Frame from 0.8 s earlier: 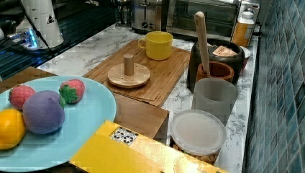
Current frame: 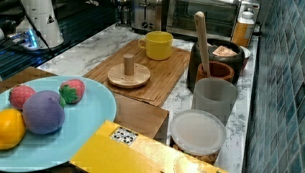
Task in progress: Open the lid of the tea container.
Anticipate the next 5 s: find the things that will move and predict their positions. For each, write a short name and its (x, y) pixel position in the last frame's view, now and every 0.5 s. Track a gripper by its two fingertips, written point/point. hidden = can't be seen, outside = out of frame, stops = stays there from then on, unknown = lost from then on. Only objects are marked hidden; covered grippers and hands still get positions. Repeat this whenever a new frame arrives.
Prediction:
round wooden lid with peg handle: (129, 74) (129, 74) (129, 74) (129, 74) (129, 74) (129, 74) (129, 74) (131, 74) (133, 76) (139, 59) (144, 43)
robot gripper: outside outside (118, 32)/(149, 37) (119, 46)/(148, 49) (120, 59)/(148, 61) (117, 62)/(146, 65) (115, 66)/(144, 69) (120, 68)/(141, 72) (128, 70)/(139, 73) (133, 54)/(144, 56) (138, 39)/(149, 38)

